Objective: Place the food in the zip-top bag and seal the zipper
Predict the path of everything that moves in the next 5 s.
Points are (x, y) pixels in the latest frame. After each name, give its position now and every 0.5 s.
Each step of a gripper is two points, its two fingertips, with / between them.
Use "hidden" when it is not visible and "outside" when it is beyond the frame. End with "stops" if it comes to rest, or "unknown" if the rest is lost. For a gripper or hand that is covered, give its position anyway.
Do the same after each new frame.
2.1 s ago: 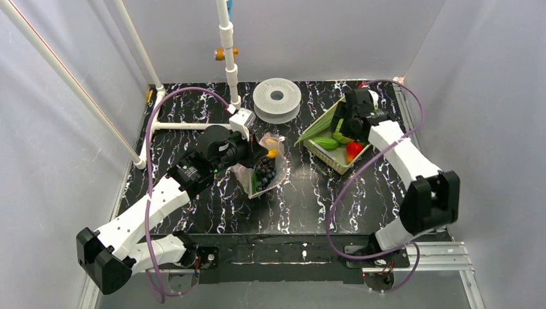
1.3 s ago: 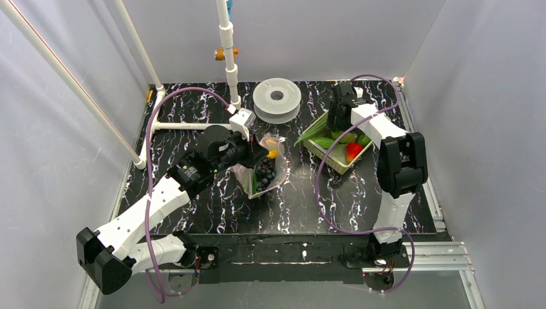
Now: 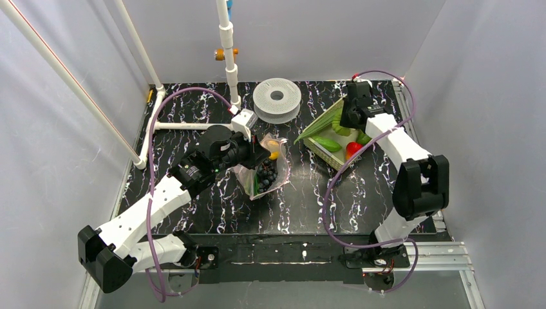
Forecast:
clear zip-top bag: (262, 166) (262, 166) (262, 166) (261, 166) (259, 165) (256, 167) (257, 168) (264, 165) (268, 161) (268, 155) (268, 164)
green cabbage: (344, 125) (327, 135) (304, 156) (285, 167) (276, 165) (273, 170) (268, 172) (270, 167) (272, 160) (272, 153) (271, 160)
yellow-orange fruit: (273, 152) (273, 152) (273, 152) (272, 149) (268, 144) (265, 148) (269, 149) (276, 145) (278, 140) (272, 132) (271, 146)
robot's right gripper: (344, 122)/(348, 123) (327, 134)/(332, 135) (309, 158)/(312, 157) (280, 173)/(281, 171) (281, 163)/(285, 164) (271, 169)/(278, 169) (267, 171)/(275, 169) (270, 162)/(278, 165) (274, 157)/(280, 162) (267, 150)/(275, 151) (268, 160)/(287, 159)

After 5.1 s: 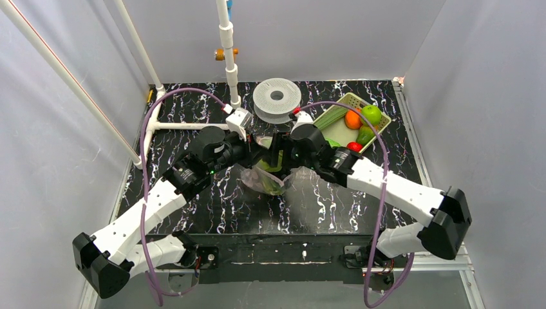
clear zip-top bag: (269, 166) (266, 170) (265, 169) (264, 167) (264, 166) (258, 176) (267, 180) (269, 172) (266, 171) (264, 175) (260, 180)
green cabbage: (271, 162) (271, 176) (269, 177) (266, 177) (264, 172) (257, 182) (262, 182) (264, 173) (262, 173) (259, 176) (254, 178)
yellow-orange fruit: (271, 149) (274, 155) (275, 153) (276, 151) (275, 153) (264, 163) (280, 170) (280, 162) (279, 166) (279, 171) (275, 171)
dark grape bunch: hidden hidden hidden hidden hidden hidden (283, 199) (274, 192) (270, 192) (268, 194) (265, 195)
green celery stalk: (267, 184) hidden hidden hidden hidden (243, 201) (266, 206) (265, 200) (260, 198) (256, 200) (251, 202)
robot's left gripper: (268, 149)/(268, 149) (269, 150)/(269, 150) (269, 150)/(269, 150) (269, 151)/(269, 151) (268, 151)/(268, 151) (254, 162)/(254, 162) (260, 160)/(260, 160) (269, 154)/(269, 154) (271, 158)/(272, 158) (266, 166)/(279, 173) (272, 171)/(277, 174)
robot's right gripper: (265, 157)/(283, 156) (281, 171)/(302, 167) (279, 173)/(297, 170) (282, 177)/(292, 176) (279, 175)/(279, 175) (275, 172)/(275, 172) (279, 166)/(279, 166) (276, 163)/(276, 163) (272, 168)/(272, 168) (271, 163)/(271, 163) (271, 161)/(271, 161)

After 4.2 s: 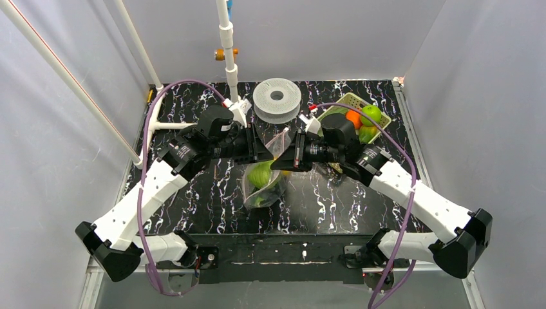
clear zip-top bag: (266, 172) (262, 177) (258, 182) (254, 186) (253, 188) (253, 192) (249, 193) (251, 196) (263, 205) (275, 213) (278, 208)
green cabbage: (262, 175) (257, 177) (252, 179) (248, 181) (247, 183) (245, 185) (244, 187) (247, 183) (259, 189) (272, 195) (279, 190)
yellow-orange fruit: (281, 171) (277, 171) (273, 171) (269, 171) (269, 171) (270, 175) (268, 176) (266, 183) (281, 194) (298, 203) (302, 202)
dark grape bunch: (270, 193) (267, 195) (264, 196) (261, 198) (260, 199) (260, 203) (258, 204) (258, 205) (268, 212) (277, 217) (277, 213)
purple eggplant: hidden hidden hidden (270, 201) (270, 201) (270, 205) (270, 204) (270, 209) (281, 219) (291, 227) (289, 225)
green celery stalk: (259, 199) (254, 201) (249, 203) (244, 205) (243, 207) (241, 211) (241, 214) (241, 212) (248, 220) (255, 227) (254, 219)
robot's left gripper: (271, 157)/(273, 157) (267, 168)/(281, 176) (272, 171)/(274, 172) (259, 171)/(259, 171) (260, 178)/(260, 178) (262, 182)/(262, 182) (259, 189)/(259, 189) (254, 185)/(254, 185) (289, 156)/(289, 156) (267, 197)/(267, 197) (260, 198)/(260, 198)
robot's right gripper: (271, 166)/(271, 166) (271, 162)/(271, 162) (271, 161)/(271, 161) (286, 146)/(296, 145) (298, 154)/(303, 134) (288, 148)/(286, 131) (268, 156)/(265, 138) (262, 171)/(263, 151) (286, 140)/(300, 120) (297, 161)/(310, 144) (282, 159)/(288, 144)

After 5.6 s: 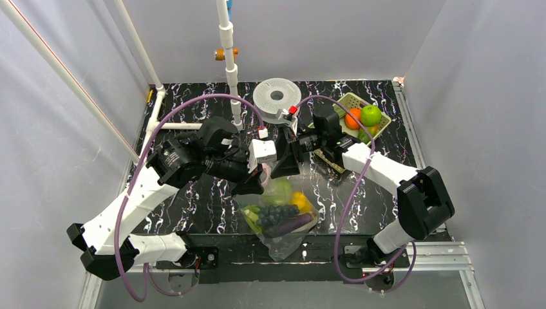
clear zip-top bag: (278, 209) (275, 207) (271, 192) (274, 169) (270, 179) (272, 178) (274, 180) (275, 185) stops
green cabbage: (277, 192) (276, 190) (277, 177) (281, 161) (282, 170) (284, 170) (284, 171) (282, 174) stops
yellow-orange fruit: (300, 202) (297, 201) (296, 188) (301, 168) (300, 181) stops
dark grape bunch: (277, 214) (274, 214) (269, 201) (271, 179) (266, 189) (270, 191) (273, 195) (277, 200) stops
purple eggplant: (288, 225) (285, 224) (279, 209) (280, 185) (278, 198) (283, 199) (286, 203) (291, 205) stops
green celery stalk: (253, 220) (249, 217) (246, 198) (254, 173) (245, 180) (248, 183) (250, 192) (253, 202) stops
robot's left gripper: (265, 192)/(265, 192) (263, 194)/(263, 194) (249, 175)/(250, 178) (247, 137)/(262, 153) (260, 149)/(272, 160) (274, 167)/(274, 167) (275, 170)/(275, 170) (275, 171)/(275, 171) (275, 171)/(275, 171) (275, 171)/(275, 171) (271, 175)/(271, 175)
robot's right gripper: (271, 175)/(266, 163) (266, 177)/(264, 172) (272, 155)/(272, 155) (277, 151)/(277, 151) (280, 152)/(280, 152) (285, 161)/(292, 147) (289, 142)/(304, 133) (274, 144)/(281, 139) (266, 148)/(269, 144) (266, 153)/(267, 151) (275, 144)/(275, 144)

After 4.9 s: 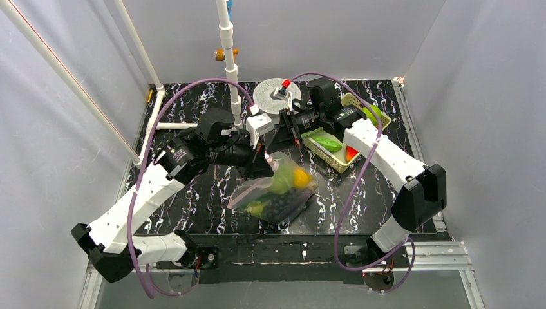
clear zip-top bag: (275, 190) (273, 184) (266, 184) (260, 181) (251, 168) (251, 168) (252, 167) (248, 165) (245, 152) (246, 156) (249, 173)
green cabbage: (281, 178) (281, 177) (270, 176) (264, 172) (251, 154) (249, 152) (248, 151) (248, 150) (255, 145) (261, 154) (264, 172)
yellow-orange fruit: (300, 178) (302, 178) (294, 174) (290, 171) (275, 154) (275, 153) (275, 153) (274, 153) (273, 154) (277, 165) (281, 182)
dark grape bunch: (279, 205) (274, 201) (270, 198) (266, 195) (253, 171) (253, 170) (253, 169) (249, 168) (237, 162) (237, 171) (243, 189)
purple eggplant: (293, 207) (287, 204) (282, 200) (279, 197) (268, 173) (267, 172) (267, 171) (266, 171) (253, 170) (252, 181) (257, 200)
green celery stalk: (255, 207) (253, 199) (249, 201) (246, 199) (247, 187) (247, 185) (247, 184) (243, 183) (226, 158) (222, 158) (226, 177)
robot's left gripper: (274, 172)/(274, 172) (269, 175)/(269, 175) (261, 153)/(270, 161) (246, 157)/(262, 170) (218, 148)/(245, 151) (195, 141)/(216, 133) (214, 149)/(228, 142) (224, 140)/(224, 140) (251, 132)/(251, 132) (254, 121)/(254, 121) (254, 147)/(254, 147)
robot's right gripper: (267, 151)/(267, 151) (279, 138)/(279, 138) (281, 132)/(281, 132) (286, 142)/(286, 142) (287, 149)/(287, 149) (292, 157)/(292, 157) (294, 158)/(294, 158) (294, 161)/(294, 161) (291, 155)/(292, 154) (281, 134)/(288, 125) (270, 137)/(274, 130)

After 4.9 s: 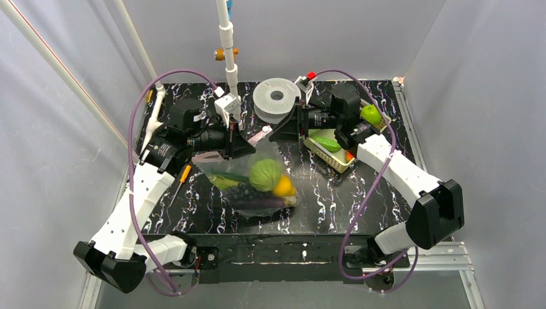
clear zip-top bag: (249, 176) (247, 165) (250, 173) (255, 174) (255, 176) (254, 176) (253, 177) (253, 178) (249, 178) (254, 177) (260, 173)
green cabbage: (265, 175) (261, 164) (265, 171) (267, 174) (267, 176) (267, 176) (266, 177) (266, 178) (264, 176) (268, 178) (277, 172)
yellow-orange fruit: (282, 186) (278, 172) (286, 175) (288, 182) (288, 183) (289, 183) (289, 183) (288, 183) (285, 181) (289, 184) (292, 178)
dark grape bunch: (244, 193) (239, 180) (247, 190) (247, 189) (247, 190) (247, 191) (246, 192) (246, 193) (243, 193) (246, 194) (254, 192)
purple eggplant: (258, 204) (253, 187) (265, 195) (264, 196) (264, 197) (264, 198) (264, 199) (264, 200) (261, 199) (264, 201) (269, 198)
green celery stalk: (227, 180) (224, 169) (230, 182) (232, 176) (232, 178) (232, 180) (231, 182) (230, 182) (227, 183) (231, 183) (239, 182)
robot's left gripper: (255, 148)/(255, 148) (254, 146)/(254, 146) (248, 133)/(260, 141) (264, 132)/(270, 137) (265, 136)/(271, 140) (268, 143)/(269, 143) (268, 143)/(269, 144) (269, 143)/(269, 144) (268, 145)/(268, 146) (261, 150)/(262, 151) (251, 158)/(252, 159)
robot's right gripper: (269, 138)/(272, 131) (263, 142)/(263, 141) (263, 149)/(263, 149) (265, 151)/(265, 151) (266, 153)/(266, 153) (266, 153)/(266, 153) (266, 154)/(266, 154) (265, 154)/(265, 154) (264, 152)/(264, 152) (270, 147)/(270, 147) (293, 138)/(293, 138)

